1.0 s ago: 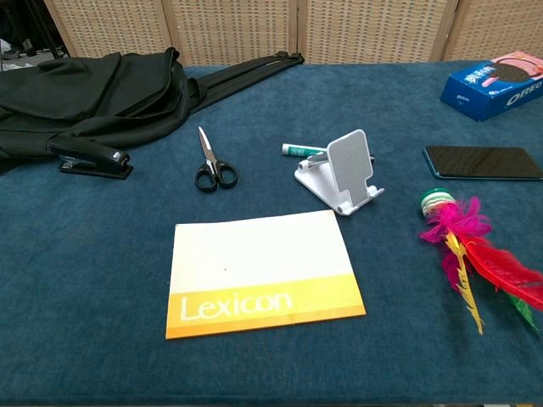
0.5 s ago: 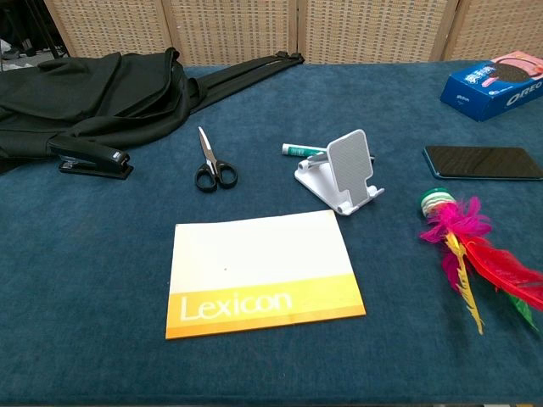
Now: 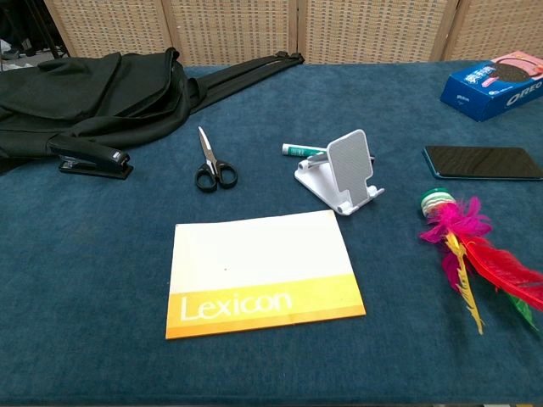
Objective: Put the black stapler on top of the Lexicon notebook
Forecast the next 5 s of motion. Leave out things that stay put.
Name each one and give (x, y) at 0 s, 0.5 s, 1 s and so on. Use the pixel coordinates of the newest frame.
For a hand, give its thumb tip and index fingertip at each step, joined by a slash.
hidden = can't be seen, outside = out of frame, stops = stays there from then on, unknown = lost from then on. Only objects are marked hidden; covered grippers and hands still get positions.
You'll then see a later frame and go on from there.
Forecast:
black stapler: (91, 158) (91, 158) (91, 158) (91, 158) (91, 158) (91, 158) (91, 158) (84, 163) (85, 152) (102, 138) (141, 140)
robot hand: outside outside outside (5, 193)/(46, 117) (40, 192)/(83, 121) (54, 187)/(87, 138) (76, 185)/(103, 145) (76, 177)/(96, 151) (80, 159)/(95, 143) (98, 142)/(112, 129) (131, 144)/(148, 130)

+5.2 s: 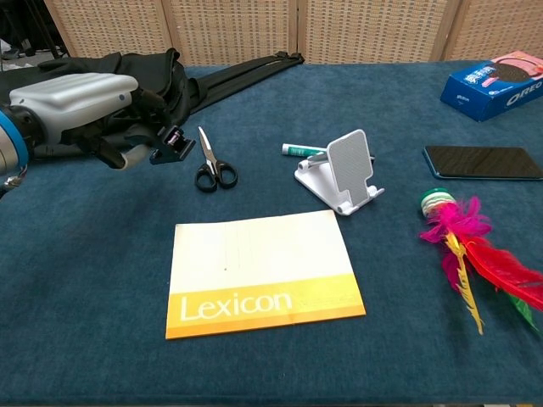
black stapler: (160, 143) (204, 165) (234, 191) (250, 203) (258, 225) (249, 240) (250, 247) stops
robot hand: (148, 149)/(166, 134) (191, 171)/(211, 157) (220, 196)/(242, 188) (235, 207)/(258, 198) (240, 227)/(266, 219) (233, 243)/(257, 234) (230, 246)/(259, 229) (228, 237)/(265, 209) (199, 201)/(242, 157) (118, 160)/(161, 104) (36, 148)/(81, 86)

